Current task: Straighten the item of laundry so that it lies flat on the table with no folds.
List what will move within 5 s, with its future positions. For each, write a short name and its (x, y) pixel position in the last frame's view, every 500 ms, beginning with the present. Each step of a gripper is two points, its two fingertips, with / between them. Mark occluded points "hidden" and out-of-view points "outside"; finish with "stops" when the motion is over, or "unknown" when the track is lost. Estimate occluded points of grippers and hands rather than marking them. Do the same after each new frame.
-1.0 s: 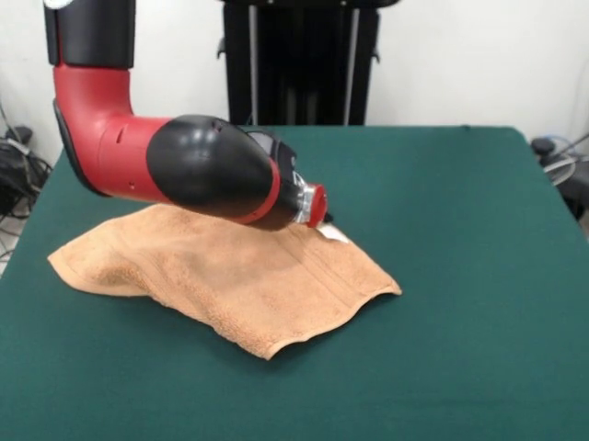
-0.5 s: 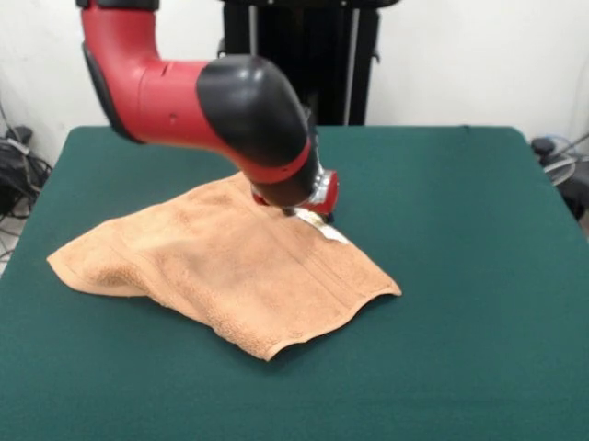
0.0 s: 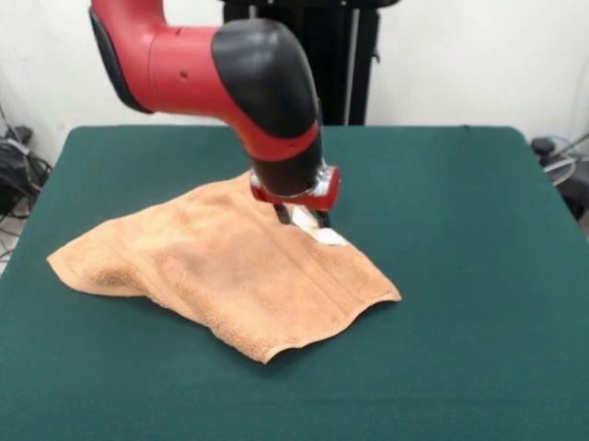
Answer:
robot gripper: (285, 221)/(325, 229) (256, 209)/(301, 217) (228, 189)/(279, 198) (210, 179)/(264, 189) (195, 201)/(251, 211) (192, 240)/(251, 252) (211, 288)/(268, 302) (226, 322)/(282, 338) (234, 359)/(287, 376) (237, 368)/(288, 384) (237, 352)/(288, 368)

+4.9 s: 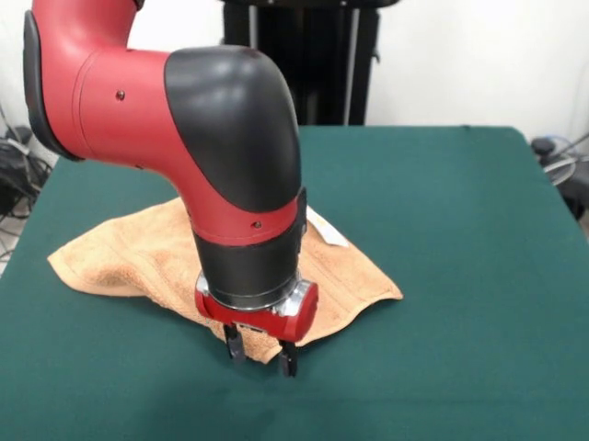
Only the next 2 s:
robot gripper: (238, 360)/(289, 376) (234, 322)/(283, 337) (233, 315)/(279, 331) (231, 322)/(277, 337) (232, 330)/(277, 345)

